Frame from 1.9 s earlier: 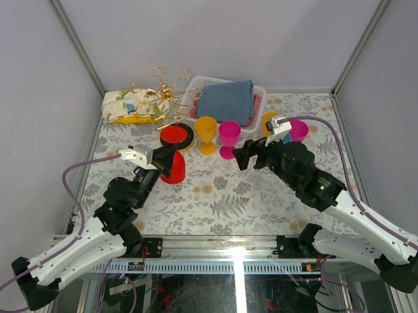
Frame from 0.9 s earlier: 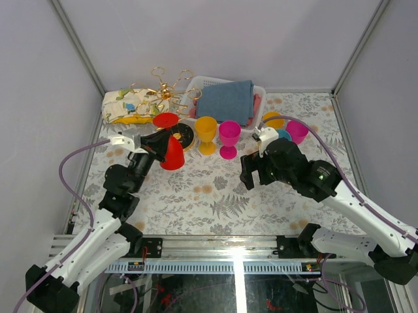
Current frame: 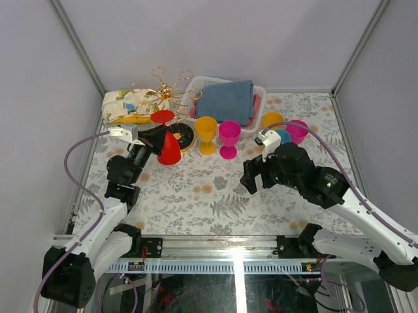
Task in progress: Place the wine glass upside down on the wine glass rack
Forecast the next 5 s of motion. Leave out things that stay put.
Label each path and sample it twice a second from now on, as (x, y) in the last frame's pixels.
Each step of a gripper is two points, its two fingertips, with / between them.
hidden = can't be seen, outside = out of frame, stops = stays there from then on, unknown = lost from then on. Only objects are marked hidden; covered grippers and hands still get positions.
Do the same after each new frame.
red wine glass: (167, 140) (169, 137) (161, 133) (159, 133) (164, 136) (165, 139) (161, 139) (160, 137) (167, 133) (172, 128) (176, 125)
robot's left gripper: (163, 124)/(164, 124) (166, 121)/(167, 121) (159, 116)/(159, 116) (149, 122)/(150, 122) (158, 126)/(159, 126) (163, 121)/(164, 122) (152, 126)/(153, 126) (157, 123)/(158, 123) (165, 117)/(165, 117) (169, 112)/(170, 112) (173, 108)/(173, 108)
robot's right gripper: (241, 180)/(261, 167) (240, 181)/(259, 168) (240, 183)/(260, 170) (240, 183)/(260, 170) (241, 186)/(261, 173) (242, 187)/(261, 174) stops

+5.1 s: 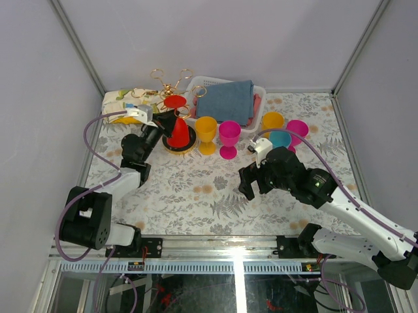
red wine glass: (177, 124) (181, 126) (185, 125) stops
robot's left gripper: (174, 108)/(175, 109) (181, 112)/(181, 112) (178, 113)/(182, 116) (161, 118)/(173, 123) (151, 135)/(168, 135) (143, 146)/(163, 144) (148, 154)/(168, 154) (146, 158)/(166, 154) (142, 157)/(162, 151) (134, 157)/(156, 152) (135, 158)/(157, 153)
robot's right gripper: (240, 188)/(258, 175) (239, 188)/(258, 175) (239, 189)/(257, 176) (240, 187)/(260, 174) (243, 177)/(265, 169) (245, 172)/(268, 165) (240, 164)/(264, 157) (255, 146)/(281, 142) (238, 141)/(261, 135) (222, 121)/(245, 119) (219, 116)/(241, 115)

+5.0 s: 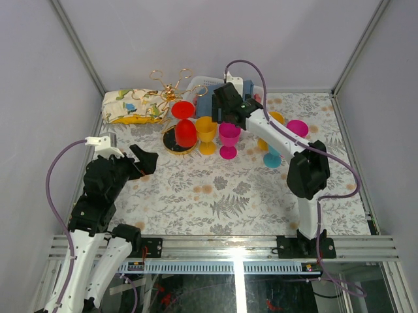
pink wine glass: (229, 138) (229, 138) (230, 140) (230, 140) (229, 139) (232, 139) (242, 150) (240, 161) (239, 163) (235, 163) (226, 160)
robot's left gripper: (135, 158)/(157, 153) (137, 158)/(158, 154) (136, 158)/(158, 154) (136, 159)/(157, 155) (136, 159)/(157, 155) (136, 159)/(157, 155) (136, 160)/(157, 156) (140, 159)/(161, 157) (161, 166)/(178, 164) (187, 174)/(204, 175) (191, 171)/(205, 170)
robot's right gripper: (220, 116)/(242, 116) (220, 124)/(242, 124) (220, 136)/(242, 135) (220, 140)/(241, 139) (220, 136)/(241, 135) (224, 135)/(242, 134) (232, 147)/(251, 143) (232, 158)/(250, 154) (233, 158)/(251, 155) (231, 159)/(248, 158) (223, 154)/(236, 155)

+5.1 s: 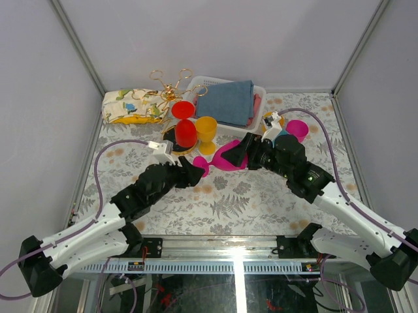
pink wine glass: (224, 158) (224, 161) (223, 164) (217, 166) (217, 176) (220, 183) (225, 187) (222, 189) (222, 200) (215, 212) (212, 217)
robot's left gripper: (192, 169)/(204, 169) (198, 164)/(199, 164) (195, 159)/(195, 159) (190, 156)/(190, 156) (188, 159)/(188, 159) (199, 167)/(199, 167) (203, 167)/(203, 167) (200, 168)/(200, 169) (204, 174)/(204, 174) (206, 181)/(206, 182) (208, 185)/(208, 186)
robot's right gripper: (222, 154)/(235, 155) (222, 156)/(235, 157) (225, 158)/(240, 157) (242, 154)/(261, 150) (244, 155)/(265, 146) (233, 161)/(252, 150) (233, 164)/(252, 153) (241, 162)/(261, 151) (227, 173)/(239, 155) (221, 184)/(223, 166) (211, 186)/(211, 177)

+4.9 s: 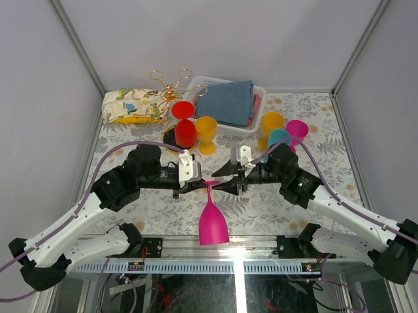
pink wine glass: (213, 218) (208, 214) (203, 207) (202, 194) (196, 187) (192, 185) (192, 183) (192, 184) (192, 183) (188, 185) (168, 186)
robot's left gripper: (208, 185)/(208, 185) (208, 184)/(208, 187) (201, 168)/(206, 197) (195, 165)/(209, 186) (200, 164)/(211, 179) (207, 163)/(212, 170) (209, 165)/(210, 166) (208, 165)/(211, 168) (208, 166)/(208, 167) (204, 168)/(204, 168) (178, 165)/(179, 165)
robot's right gripper: (212, 187)/(211, 175) (211, 186)/(211, 186) (213, 176)/(213, 176) (217, 164)/(217, 164) (212, 159)/(212, 159) (210, 158)/(210, 158) (211, 158)/(211, 158) (211, 157)/(211, 157) (211, 158)/(211, 158) (208, 163)/(215, 147) (216, 170)/(229, 154)

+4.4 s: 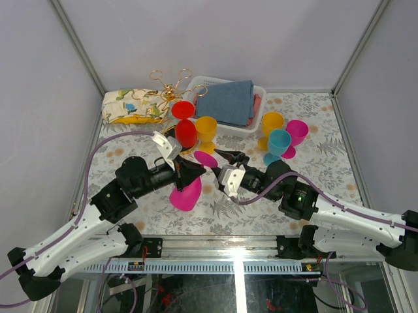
pink wine glass: (190, 185) (171, 186) (158, 187) (156, 189) stops
robot's left gripper: (205, 167)/(205, 168) (182, 164)/(183, 165) (168, 166)/(169, 167) (166, 168)/(167, 169) (165, 171)/(166, 171) stops
robot's right gripper: (209, 163)/(214, 150) (216, 167)/(229, 150) (214, 194)/(232, 178) (211, 169)/(231, 156) (208, 148)/(222, 131) (202, 138)/(213, 121) (201, 136)/(212, 119) (209, 143)/(220, 125) (211, 144)/(223, 126) (207, 148)/(218, 131) (201, 140)/(213, 124)

